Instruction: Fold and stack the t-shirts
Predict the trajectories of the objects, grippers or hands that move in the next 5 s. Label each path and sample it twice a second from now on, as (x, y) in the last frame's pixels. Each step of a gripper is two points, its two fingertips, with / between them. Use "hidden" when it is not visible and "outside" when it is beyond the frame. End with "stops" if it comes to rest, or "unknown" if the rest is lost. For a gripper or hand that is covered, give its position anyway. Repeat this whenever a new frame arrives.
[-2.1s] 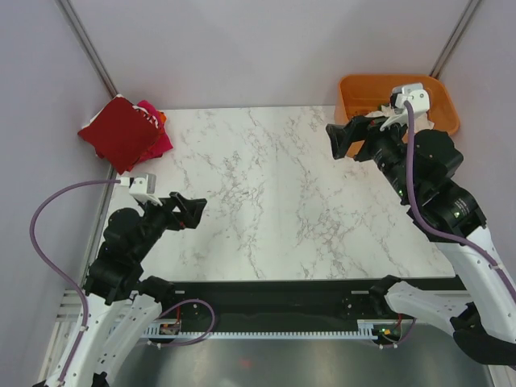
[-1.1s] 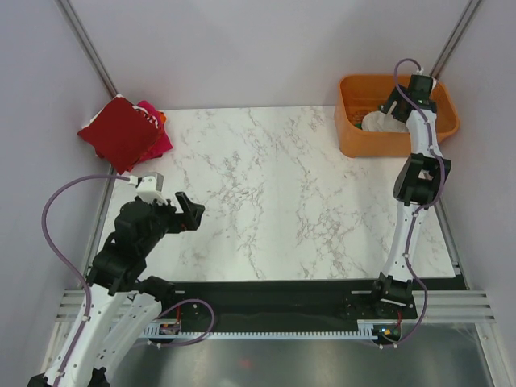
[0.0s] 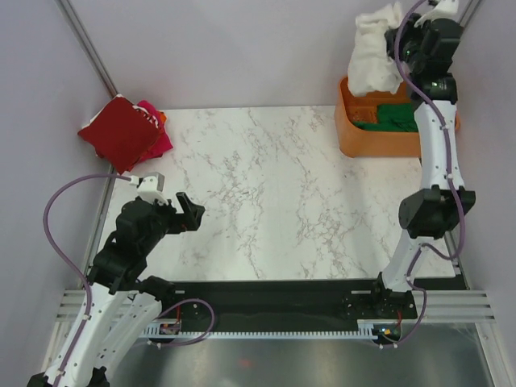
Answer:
cream t-shirt: (376, 53) (351, 106) (352, 140) (352, 140) (350, 139) (329, 128) (311, 138) (325, 178) (325, 178) (323, 179) (269, 182)
robot's left gripper: (177, 208)/(203, 207) (176, 208)/(202, 207) (176, 208)/(202, 207) (176, 208)/(202, 207) (176, 208)/(202, 207) (175, 208)/(201, 207) (174, 208)/(200, 207) (194, 207)/(219, 204) (251, 200)/(274, 197) (286, 202)/(288, 202) (207, 164)/(207, 164)
robot's right gripper: (392, 34)/(395, 35) (381, 50)/(411, 56) (331, 126)/(357, 129) (300, 172)/(317, 172) (306, 177)/(306, 177) (245, 81)/(245, 81) (311, 155)/(341, 153) (325, 197)/(353, 200) (323, 202)/(351, 203) (329, 203)/(358, 202) (312, 196)/(340, 193)

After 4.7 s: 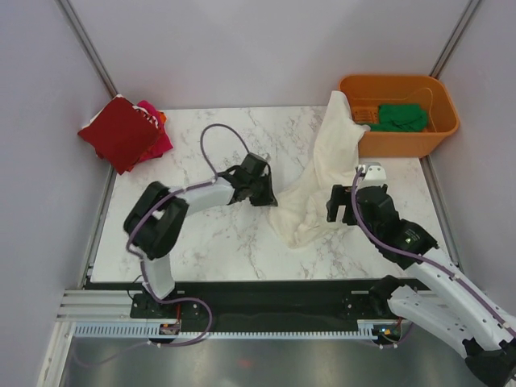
cream t-shirt: (321, 179) (223, 184) (221, 192) (221, 190) (223, 190) (229, 193) (242, 202) (245, 204) (245, 204) (245, 203) (248, 177)
robot's left gripper: (276, 202)/(276, 202) (185, 183)/(185, 183) (189, 204)/(189, 204) (189, 208)/(189, 208) (190, 209)/(190, 209) (189, 208)/(189, 208) (188, 208)/(188, 208) (188, 207)/(188, 207) (189, 208)/(189, 208) (188, 208)/(188, 208) (156, 159)/(156, 159)
robot's right gripper: (327, 203)/(357, 203) (288, 184)/(316, 179) (241, 166)/(266, 160) (243, 163)/(265, 157) (250, 165)/(251, 165) (271, 168)/(275, 165) (301, 204)/(328, 200) (304, 169)/(324, 169) (303, 167)/(318, 167) (308, 166)/(308, 166) (342, 105)/(342, 105)

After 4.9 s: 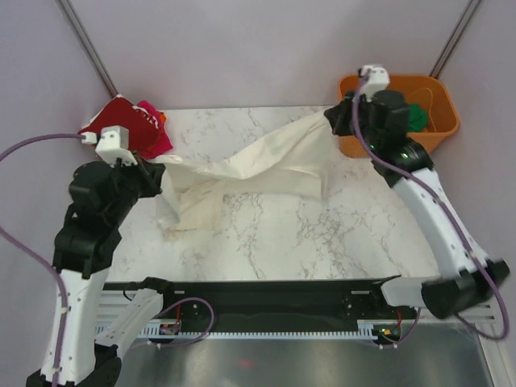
cream t-shirt: (246, 172) (259, 216) (271, 209) (265, 199) (256, 193) (256, 193) (256, 193) (257, 193) (261, 193) stops
robot's left gripper: (163, 165)/(163, 165) (117, 179)/(117, 179) (142, 110)/(142, 110) (191, 98)/(211, 100) (159, 134)/(187, 130) (169, 209)/(193, 203) (167, 211)/(183, 209) (174, 208)/(174, 208) (176, 207)/(176, 207) (150, 227)/(165, 214) (190, 188)/(206, 185)
robot's right gripper: (328, 112)/(328, 112) (420, 164)/(420, 164) (405, 108)/(405, 108) (327, 112)/(355, 114) (324, 133)/(351, 137) (304, 208)/(327, 211) (296, 215)/(317, 215) (297, 240)/(312, 240) (322, 216)/(336, 226) (343, 188)/(358, 201) (333, 174)/(352, 183)

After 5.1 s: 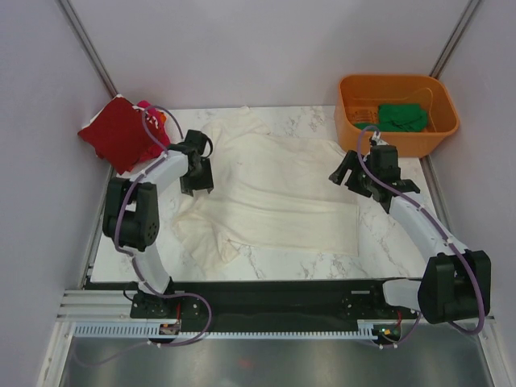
robot's left gripper: (194, 194)/(209, 191) (191, 187)/(197, 187) (194, 189)/(208, 189) (194, 189)/(204, 189) (197, 191)/(210, 192) (196, 193)/(209, 194) (191, 193)/(204, 193) (187, 189)/(200, 188) (183, 191)/(196, 191) (183, 192)/(197, 192) (195, 199)/(219, 198)
robot's right gripper: (331, 177)/(350, 185) (331, 181)/(350, 189) (331, 183)/(351, 190) (332, 184)/(352, 191) (332, 184)/(352, 191) (333, 188)/(353, 194) (332, 194)/(351, 200) (329, 212)/(344, 217) stops

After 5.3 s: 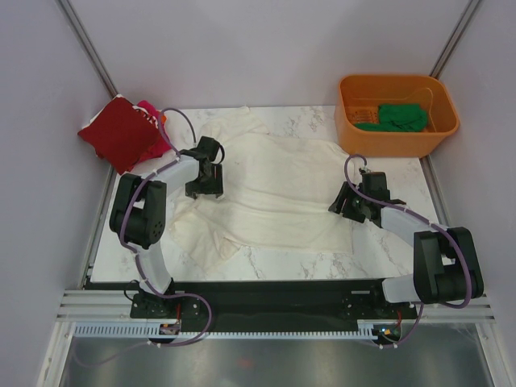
cream t-shirt: (259, 190) (258, 190) (257, 190) (248, 188) stops
robot's left gripper: (197, 197)/(217, 196) (189, 195)/(203, 194) (190, 193)/(190, 193) (137, 190)/(156, 181) (157, 200)/(182, 187) (190, 261)/(208, 246) (190, 269)/(205, 256) (201, 260)/(201, 260) (200, 247)/(200, 247) (184, 249)/(184, 249) (180, 252)/(180, 252)
robot's right gripper: (330, 209)/(344, 214) (330, 208)/(344, 214) (329, 208)/(343, 214) (328, 208)/(342, 213) (326, 206)/(342, 212) (326, 206)/(342, 212) (326, 206)/(342, 212) (326, 206)/(342, 212) (327, 217)/(348, 225) (328, 228)/(350, 239) (330, 248)/(355, 259)

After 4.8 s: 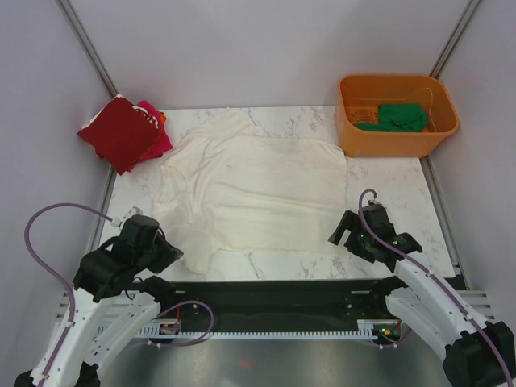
cream t-shirt: (245, 190) (245, 190) (246, 191) (252, 195) (253, 189) (254, 182) (255, 178) stops
robot's left gripper: (181, 252)/(181, 252) (179, 253)/(179, 253) (175, 247)/(175, 247) (173, 244)/(173, 244) (182, 247)/(182, 247) (192, 190)/(192, 190) (195, 169)/(195, 169) (192, 152)/(205, 152) (165, 180)/(190, 172) (163, 226)/(184, 210) (162, 237)/(180, 220)
robot's right gripper: (330, 239)/(353, 251) (335, 249)/(349, 256) (343, 247)/(343, 247) (355, 241)/(355, 241) (354, 232)/(354, 232) (357, 198)/(357, 198) (351, 184)/(351, 184) (348, 188)/(352, 189) (352, 179)/(376, 190) (337, 209)/(359, 221) (335, 208)/(356, 221)

